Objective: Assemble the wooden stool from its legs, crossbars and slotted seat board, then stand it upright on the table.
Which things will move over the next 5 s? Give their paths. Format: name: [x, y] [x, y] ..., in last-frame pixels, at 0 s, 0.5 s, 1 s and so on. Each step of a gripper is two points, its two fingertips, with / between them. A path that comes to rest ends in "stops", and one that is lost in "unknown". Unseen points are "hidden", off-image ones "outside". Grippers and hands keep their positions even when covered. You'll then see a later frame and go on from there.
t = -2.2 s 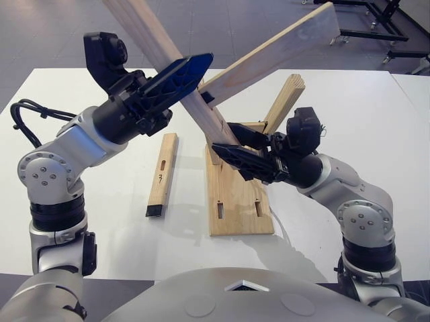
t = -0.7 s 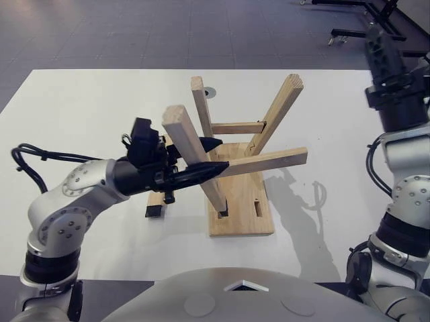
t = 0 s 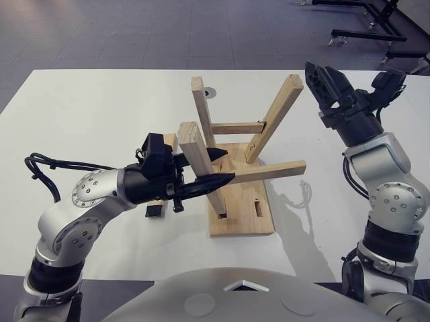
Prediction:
wooden stool seat with two legs: [239, 161] [239, 161] [239, 161] [241, 158] [228, 142] [218, 130] [215, 125] stops
wooden leg with crossbar: [220, 170] [223, 181] [227, 181] [227, 177] [216, 169] [202, 155] [195, 148] [191, 147] stops
wooden leg marked 3: [162, 174] [162, 174] [162, 174] [162, 174] [162, 174] [162, 174] [162, 174] [162, 174] [162, 174] [155, 169] [150, 163]
left gripper: [236, 175]/[228, 152] [236, 184]/[229, 162] [241, 185]/[234, 164] [239, 184]/[234, 164] [226, 181]/[223, 159] [207, 169]/[202, 146] [188, 168]/[178, 142] [170, 177]/[153, 151] [164, 184]/[143, 173] [163, 179]/[143, 170] [157, 174]/[140, 166]
right gripper: [307, 62]/[326, 66] [304, 66]/[322, 70] [298, 71]/[317, 74] [294, 72]/[313, 76] [295, 69]/[314, 74] [298, 66]/[317, 71] [303, 64]/[323, 69] [310, 64]/[330, 68] [295, 64]/[315, 65] [286, 72]/[307, 72] [282, 75]/[305, 75]

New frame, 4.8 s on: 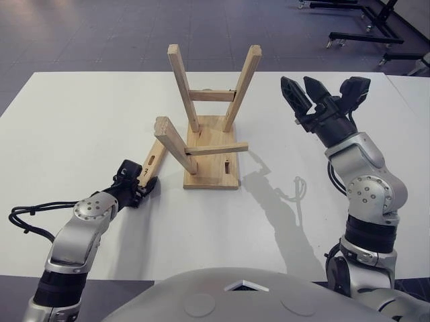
wooden leg with crossbar: [190, 146] [190, 146] [192, 146] [195, 146] [196, 146] [202, 144] [206, 143] [203, 144] [198, 146] [195, 141] [189, 139]
wooden leg marked 3: [150, 166] [150, 159] [200, 74] [222, 67] [234, 70] [251, 64] [307, 51] [317, 78] [281, 131] [271, 136] [265, 137]
left gripper: [158, 177]/[140, 168] [155, 168]/[140, 164] [194, 111]/[175, 90] [204, 111]/[189, 86] [207, 118]/[194, 90] [201, 107]/[193, 79] [188, 102]/[177, 68] [176, 102]/[159, 68] [167, 96]/[148, 71] [167, 98]/[147, 74] [168, 101]/[149, 77]
right gripper: [282, 76]/[304, 76] [282, 72]/[306, 72] [254, 56]/[251, 45] [244, 40]/[235, 27] [251, 31]/[241, 18] [279, 21]/[269, 8] [334, 19]/[335, 1] [333, 59]/[338, 40] [286, 124]/[286, 107] [272, 132]/[272, 115] [265, 136]/[265, 118]

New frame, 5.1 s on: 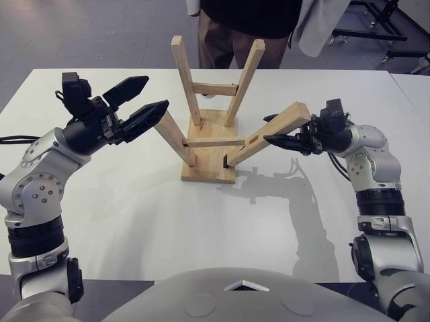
wooden stool seat with two legs: [212, 118] [204, 120] [199, 119] [193, 118] [193, 116] [192, 115] [192, 115] [195, 115] [199, 116] [203, 116] [208, 115]
wooden leg with crossbar: [188, 139] [180, 141] [173, 139] [167, 135] [167, 133] [166, 132] [166, 132] [168, 132] [170, 133] [175, 134] [193, 135]
wooden leg marked 3: [263, 138] [254, 142] [245, 141] [234, 139] [234, 135] [232, 133] [229, 133] [230, 135] [233, 137] [238, 138] [256, 130]
left gripper: [169, 101]/[149, 77] [170, 103]/[150, 79] [175, 107]/[155, 82] [177, 110]/[160, 85] [179, 110]/[162, 84] [181, 111]/[163, 85] [182, 113]/[163, 87] [184, 114]/[165, 88] [186, 115]/[167, 88] [194, 117]/[175, 90] [223, 122]/[200, 94]
right gripper: [263, 137]/[263, 119] [252, 146]/[252, 126] [240, 144]/[241, 124] [226, 142]/[228, 122] [228, 137]/[229, 118] [226, 135]/[227, 116] [221, 136]/[221, 117] [226, 139]/[228, 111] [233, 143]/[237, 103] [247, 127]/[260, 77] [272, 49]/[315, 0]

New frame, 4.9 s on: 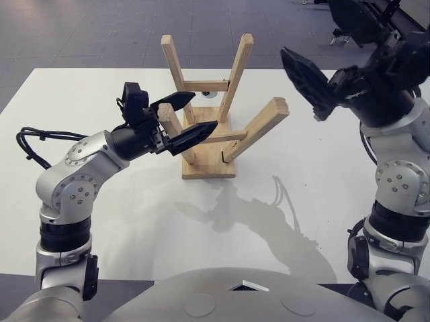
wooden stool seat with two legs: [207, 115] [212, 113] [212, 113] [211, 113] [211, 112] [211, 112] [210, 112] [210, 112] [213, 113] [217, 115] [216, 115]
wooden leg with crossbar: [189, 135] [206, 132] [208, 131] [210, 130] [209, 130] [208, 129] [208, 129] [208, 129] [212, 131] [218, 134] [218, 134]
wooden leg marked 3: [254, 132] [265, 121] [267, 119] [267, 117] [267, 116] [267, 115] [267, 115] [267, 115] [270, 117] [274, 121] [275, 119]
left gripper: [218, 122]/[196, 94] [242, 120]/[216, 95] [245, 116]/[217, 93] [247, 114]/[219, 92] [245, 114]/[217, 91] [244, 113]/[216, 91] [243, 113]/[216, 90] [243, 113]/[216, 90] [247, 118]/[222, 94] [253, 128]/[229, 100] [255, 133]/[232, 105]
right gripper: [282, 48]/[322, 0] [230, 53]/[286, 0] [233, 88]/[270, 41] [234, 117]/[255, 73] [238, 105]/[264, 61] [238, 104]/[265, 62] [300, 72]/[340, 59] [315, 68]/[350, 69] [287, 89]/[314, 85] [272, 100]/[302, 91] [284, 71]/[311, 69]

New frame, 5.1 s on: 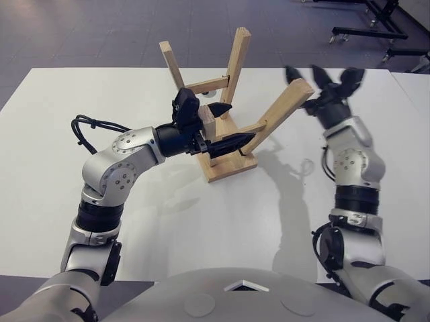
wooden stool seat with two legs: [216, 115] [217, 115] [224, 119] [224, 119] [223, 119] [224, 117] [226, 114] [225, 113] [224, 113] [224, 114] [223, 117]
wooden leg with crossbar: [218, 134] [198, 132] [204, 138] [204, 138] [203, 138] [207, 137] [211, 135] [211, 134] [211, 134] [215, 136] [232, 142]
wooden leg marked 3: [275, 118] [260, 137] [269, 139] [269, 139] [268, 139] [269, 134] [272, 130] [273, 128] [272, 127] [274, 127] [286, 123]
left gripper: [255, 134]/[232, 106] [224, 115]/[200, 90] [220, 135]/[198, 111] [213, 55]/[179, 32] [227, 52]/[190, 28] [241, 81]/[206, 51] [244, 86]/[214, 54] [232, 72]/[198, 50] [186, 82]/[156, 69] [200, 127]/[175, 111] [217, 139]/[193, 118]
right gripper: [287, 66]/[312, 65] [257, 93]/[288, 87] [265, 56]/[299, 48] [300, 16]/[325, 14] [314, 0]/[330, 0] [259, 60]/[271, 47] [255, 65]/[267, 51] [325, 7]/[328, 4] [301, 61]/[295, 42] [230, 164]/[240, 140] [204, 175]/[230, 153]

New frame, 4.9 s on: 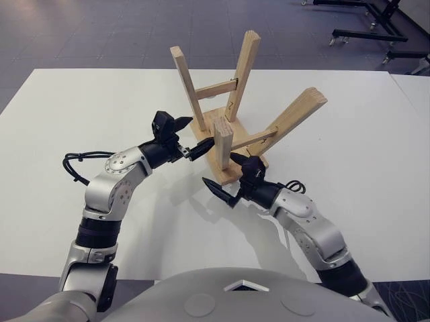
wooden stool seat with two legs: [223, 117] [223, 117] [214, 127] [205, 138] [202, 149] [199, 153] [201, 164] [203, 173] [206, 187] [208, 197] [207, 196]
wooden leg with crossbar: [232, 142] [235, 143] [250, 143] [264, 142] [274, 142] [273, 140] [275, 141] [275, 140] [268, 145] [262, 153] [260, 156]
wooden leg marked 3: [286, 123] [287, 122] [282, 116] [277, 111] [270, 114] [263, 116] [259, 128] [255, 138] [252, 156] [249, 173] [249, 178]
left gripper: [216, 138]/[193, 118] [219, 140]/[196, 120] [204, 149]/[185, 126] [190, 158]/[175, 132] [179, 166]/[166, 138] [182, 178]/[170, 151] [180, 190]/[172, 171] [179, 196]/[173, 185] [180, 201]/[172, 193] [183, 199]/[173, 195] [181, 189]/[171, 184]
right gripper: [202, 178]/[228, 153] [212, 162]/[234, 152] [223, 167]/[242, 158] [234, 171]/[249, 165] [244, 178]/[256, 170] [244, 180]/[257, 171] [250, 186]/[263, 176] [255, 189]/[267, 178] [257, 189]/[268, 180] [256, 188]/[266, 181] [269, 173]/[279, 170]

